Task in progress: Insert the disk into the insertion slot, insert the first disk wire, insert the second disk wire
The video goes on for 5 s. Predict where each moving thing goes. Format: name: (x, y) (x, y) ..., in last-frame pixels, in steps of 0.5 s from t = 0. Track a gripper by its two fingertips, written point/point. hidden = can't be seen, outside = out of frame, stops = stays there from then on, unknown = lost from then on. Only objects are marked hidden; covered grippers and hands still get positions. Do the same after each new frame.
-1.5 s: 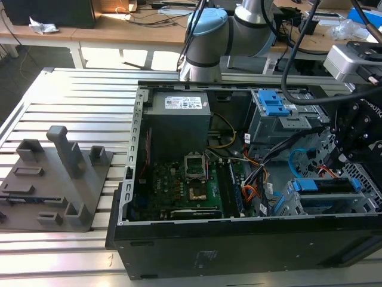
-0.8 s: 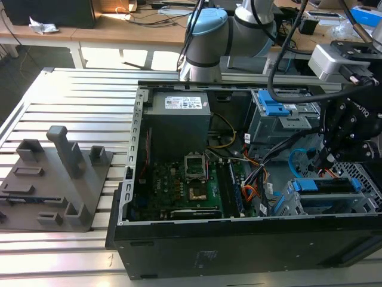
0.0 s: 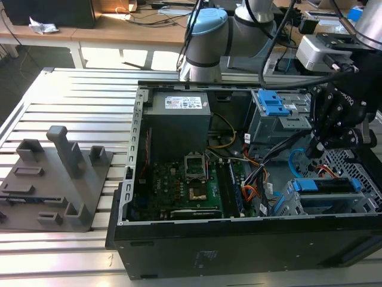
gripper: (310, 152)/(310, 152) (306, 143)/(306, 143) (306, 143)/(306, 144) (303, 139)/(309, 148) (306, 137)/(313, 145) (307, 136)/(314, 144) (306, 136)/(314, 145) (306, 138)/(313, 146) (305, 139)/(312, 148) (303, 142)/(310, 150) (302, 144)/(309, 153)

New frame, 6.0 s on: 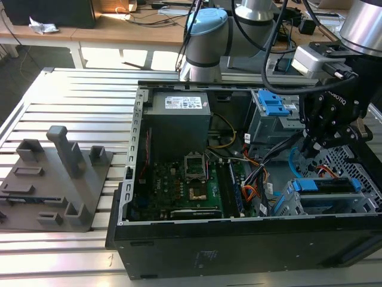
blue SATA data cable: (295, 160) (295, 160) (297, 163) (299, 166) (301, 167) (304, 167) (306, 166) stops
gripper: (304, 149)/(308, 154) (305, 150)/(307, 153) (307, 155)/(309, 158) (312, 166)/(314, 169) (316, 172)/(319, 175) (319, 173)/(322, 177) (325, 175)/(327, 178) stops

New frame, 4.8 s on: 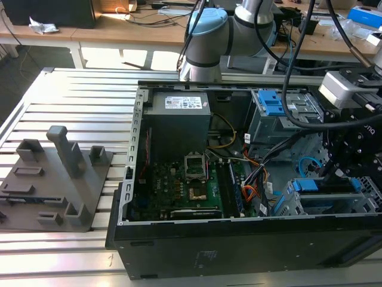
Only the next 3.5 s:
gripper: (326, 175)/(328, 178) (325, 175)/(327, 178) (326, 176)/(328, 179) (326, 177)/(328, 180) (326, 177)/(328, 181) (325, 175)/(329, 182) (334, 165)/(339, 171) (342, 162)/(342, 162)

